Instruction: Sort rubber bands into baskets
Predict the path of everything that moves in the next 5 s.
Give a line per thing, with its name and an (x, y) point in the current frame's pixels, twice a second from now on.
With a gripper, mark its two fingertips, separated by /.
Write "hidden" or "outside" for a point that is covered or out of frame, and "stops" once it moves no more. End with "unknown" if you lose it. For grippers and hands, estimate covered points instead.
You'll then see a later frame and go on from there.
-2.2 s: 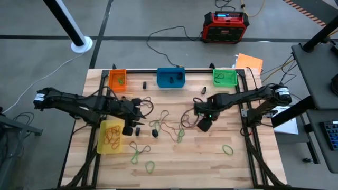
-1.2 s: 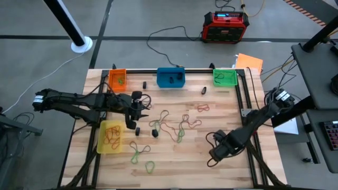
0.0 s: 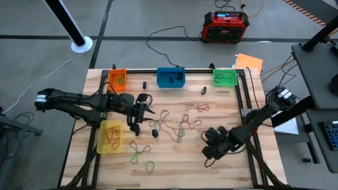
green rubber band: hidden hidden (171, 118) (169, 117) (169, 114) (160, 109) hidden hidden hidden hidden (119, 82)
robot's left gripper: (155, 115)/(154, 120) (160, 116)/(159, 122) (168, 113)/(167, 122) (174, 114)/(173, 123) (173, 119)/(173, 120) (164, 113)/(164, 113) (131, 81)/(131, 81) (118, 79)/(118, 79) (116, 78)/(118, 79) (137, 89)/(139, 92) (145, 114)/(145, 118)
robot's right gripper: (205, 142)/(205, 142) (179, 123)/(179, 123) (171, 119)/(171, 119) (170, 117)/(170, 117) (170, 111)/(170, 111) (171, 108)/(171, 104) (171, 106)/(172, 100) (171, 106)/(172, 100) (172, 107)/(172, 101) (172, 108)/(172, 102) (172, 117)/(172, 112)

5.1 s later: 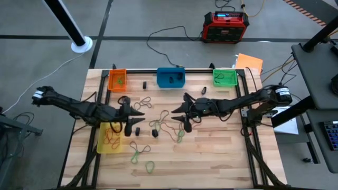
small black clip: (124, 100) (124, 100) (124, 100) hidden hidden hidden hidden hidden (154, 110) (154, 110) (156, 112)
robot's left gripper: (144, 115)/(145, 119) (134, 110)/(136, 112) (134, 110)/(136, 113) (136, 106)/(138, 108) (127, 100)/(129, 103) (124, 99)/(127, 101) (124, 100)/(126, 102) (126, 101)/(126, 101) (145, 106)/(145, 106) (153, 114)/(153, 114) (155, 117)/(155, 117)
robot's right gripper: (171, 117)/(172, 113) (177, 111)/(177, 107) (183, 103)/(184, 99) (184, 101)/(185, 96) (189, 101)/(190, 97) (187, 102)/(188, 98) (187, 102)/(188, 98) (186, 102)/(188, 97) (176, 104)/(177, 99) (169, 111)/(169, 106) (166, 112)/(165, 106)

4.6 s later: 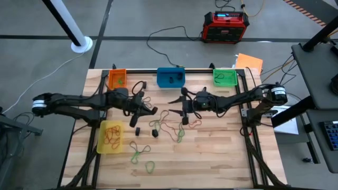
small black clip: (154, 110) (156, 113) (159, 112) (160, 113) (161, 113) hidden hidden hidden hidden hidden hidden
robot's left gripper: (153, 114)/(153, 114) (156, 116)/(156, 116) (158, 116)/(158, 116) (160, 117)/(160, 117) (161, 114)/(160, 116) (154, 105)/(154, 109) (152, 104)/(153, 108) (152, 104)/(153, 108) (149, 107)/(150, 111) (152, 104)/(153, 108) (157, 85)/(157, 86)
robot's right gripper: (168, 109)/(168, 104) (166, 113)/(165, 107) (163, 113)/(161, 107) (162, 113)/(160, 107) (162, 111)/(162, 111) (175, 74)/(175, 74) (174, 74)/(175, 72) (174, 73)/(177, 69) (177, 76)/(180, 71) (174, 72)/(178, 68) (172, 75)/(175, 71)

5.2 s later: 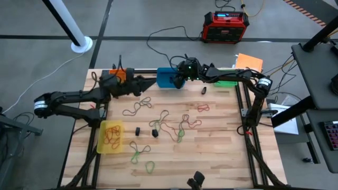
robot's left gripper: (157, 80)/(157, 81) (159, 82)/(159, 84) (159, 86)/(160, 90) (146, 97)/(149, 102) (143, 102)/(144, 108) (151, 108)/(152, 113) (156, 107)/(157, 112) (157, 110)/(158, 115) (152, 113)/(153, 118) (155, 110)/(155, 115) (154, 110)/(154, 116)
robot's right gripper: (172, 76)/(175, 72) (173, 77)/(176, 73) (174, 79)/(178, 75) (180, 99)/(182, 93) (189, 118)/(190, 112) (195, 118)/(196, 112) (190, 122)/(190, 116) (189, 119)/(189, 112) (189, 113)/(189, 107) (186, 117)/(187, 111) (192, 126)/(193, 121)

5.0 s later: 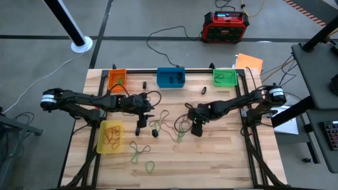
robot's left gripper: (154, 110)/(154, 116) (154, 110)/(153, 116) (152, 126)/(149, 131) (146, 124)/(144, 130) (149, 120)/(149, 126) (152, 122)/(152, 127) (154, 124)/(154, 129) (153, 123)/(153, 126) (154, 121)/(154, 121) (151, 102)/(151, 102) (146, 100)/(146, 100)
robot's right gripper: (192, 126)/(193, 121) (188, 126)/(191, 121) (188, 128)/(189, 122) (185, 124)/(185, 118) (196, 115)/(198, 109) (195, 113)/(196, 107) (195, 113)/(197, 107) (196, 113)/(197, 107) (193, 113)/(194, 107) (180, 106)/(180, 100) (180, 94)/(181, 88)

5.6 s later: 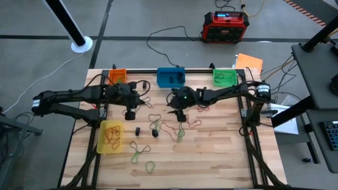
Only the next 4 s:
robot's left gripper: (145, 103)/(145, 103) (144, 103)/(144, 103) (145, 103)/(145, 103) (145, 103)/(145, 103) (147, 103)/(147, 103) (149, 101)/(149, 101) (150, 101)/(150, 101) stops
robot's right gripper: (168, 112)/(167, 106) (160, 117)/(159, 111) (158, 120)/(157, 113) (158, 118)/(158, 117) (156, 114)/(156, 114) (166, 104)/(166, 104) (204, 74)/(204, 74) (224, 71)/(224, 71) (228, 74)/(228, 74)

